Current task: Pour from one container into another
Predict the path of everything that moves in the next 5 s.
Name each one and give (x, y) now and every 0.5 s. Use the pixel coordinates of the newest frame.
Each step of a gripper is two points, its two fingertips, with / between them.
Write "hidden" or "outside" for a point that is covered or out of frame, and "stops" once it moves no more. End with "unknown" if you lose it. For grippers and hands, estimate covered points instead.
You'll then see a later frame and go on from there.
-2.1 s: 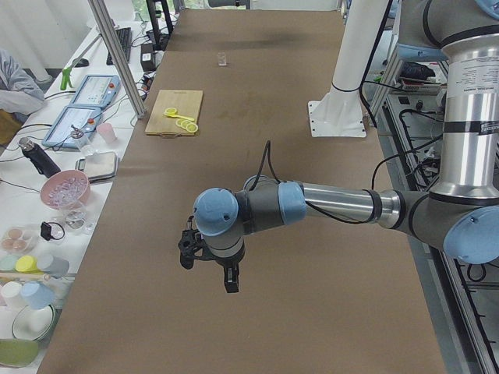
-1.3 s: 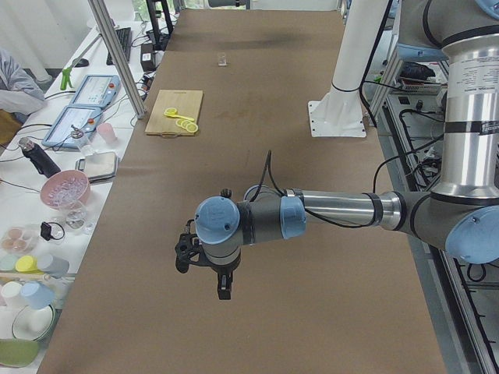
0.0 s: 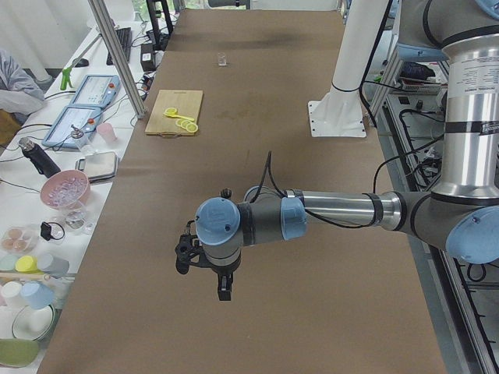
robot's right gripper: (240, 8)/(239, 3) (240, 8)/(239, 3) (240, 8)/(239, 3) (240, 8)/(239, 3) (240, 8)/(239, 3) (240, 8)/(239, 3) (234, 10)/(233, 4) (225, 13)/(222, 7) (223, 16)/(217, 11) (227, 25)/(217, 20) (237, 37)/(224, 35)

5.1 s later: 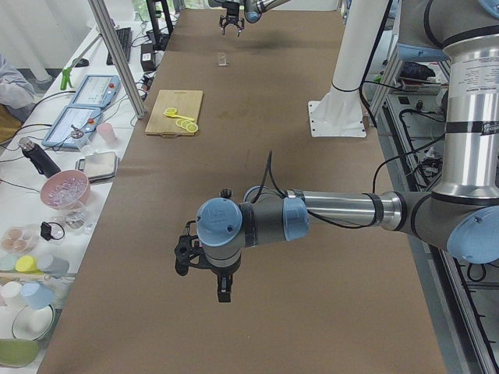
robot's left gripper: (226, 293)/(228, 260) (226, 293)/(228, 260) (225, 292)/(227, 259) (216, 284)/(221, 252) (206, 266)/(217, 236) (208, 247)/(222, 220) (194, 228)/(216, 207) (187, 206)/(212, 191) (188, 190)/(208, 177) (209, 163)/(225, 147) (232, 165)/(248, 149)
robot's right gripper: (239, 38)/(226, 36) (238, 40)/(224, 39) (231, 44)/(217, 43) (231, 50)/(217, 49) (228, 52)/(214, 51) (230, 56)/(216, 55) (230, 60)/(216, 59) stops

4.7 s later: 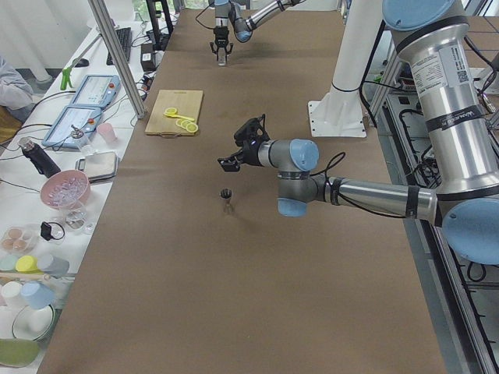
small clear glass cup: (222, 59) (219, 55) (216, 52) (215, 50) (214, 49) (214, 47) (217, 45) (220, 42) (220, 41) stops
robot's left gripper: (219, 161)/(236, 145) (237, 169)/(253, 152) (246, 181)/(261, 165) (248, 193)/(263, 178) (249, 197)/(263, 184) (251, 202)/(265, 189) (250, 201)/(261, 187) (253, 199)/(262, 185) (258, 204)/(262, 187) (257, 209)/(259, 191) (245, 206)/(244, 189)
robot's right gripper: (227, 62)/(220, 62) (225, 59)/(218, 59) (220, 55)/(213, 54) (218, 53)/(210, 52) (218, 52)/(210, 51) (219, 51)/(211, 50) (223, 48)/(215, 47) (226, 45)/(218, 45) stops

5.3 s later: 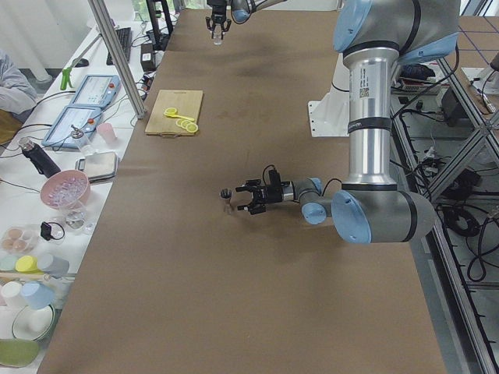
small clear glass cup: (218, 37) (216, 36) (215, 35) (215, 35) (215, 35) (213, 34) (212, 32) (211, 31) (210, 35) (209, 39) (208, 44)
steel jigger: (227, 201) (227, 201) (227, 200) (226, 197) (224, 171) (221, 129) (217, 102) (213, 86) (211, 84) stops
robot's left gripper: (237, 208)/(236, 191) (226, 214)/(223, 197) (221, 214)/(218, 202) (218, 205)/(217, 200) (217, 182)/(216, 179) (214, 133)/(214, 131) (211, 99)/(211, 97) (207, 89)/(207, 88) (200, 77)/(200, 76) (200, 82)/(200, 81) (200, 86)/(200, 85)
robot's right gripper: (223, 41)/(215, 40) (221, 39)/(213, 38) (220, 38)/(212, 37) (221, 39)/(213, 38) (220, 39)/(212, 38) (219, 38)/(211, 37) (216, 36)/(208, 35) (215, 34)/(207, 33) (213, 39)/(205, 38) (213, 41)/(204, 40) (213, 47)/(204, 46)

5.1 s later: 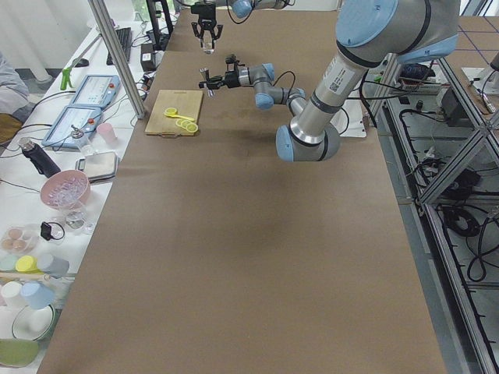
small clear glass cup: (208, 45) (206, 50) (206, 56) (206, 61) stops
robot's right gripper: (214, 50)/(204, 49) (212, 55)/(202, 54) (212, 61)/(202, 60) (212, 67)/(202, 66) (211, 70)/(201, 70) (210, 70)/(200, 70) (211, 66)/(201, 67) (211, 66)/(201, 67) (208, 67)/(198, 68) (210, 67)/(200, 68) (213, 67)/(203, 69)

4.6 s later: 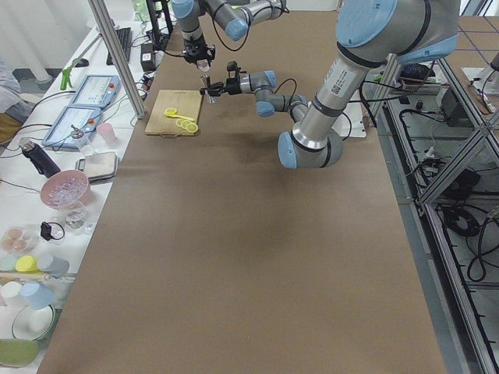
small clear glass cup: (203, 64) (205, 64) (207, 64) (207, 63) (203, 65) (200, 66) (196, 67) (187, 48) (191, 35) (198, 33) (205, 33)
robot's right gripper: (210, 67)/(200, 69) (213, 67)/(203, 69) (214, 65)/(204, 68) (215, 64)/(205, 67) (213, 62)/(204, 66) (207, 65)/(197, 68) (203, 69)/(193, 70) (194, 53)/(184, 53) (197, 39)/(187, 39) (204, 39)/(194, 38) (211, 42)/(202, 40)

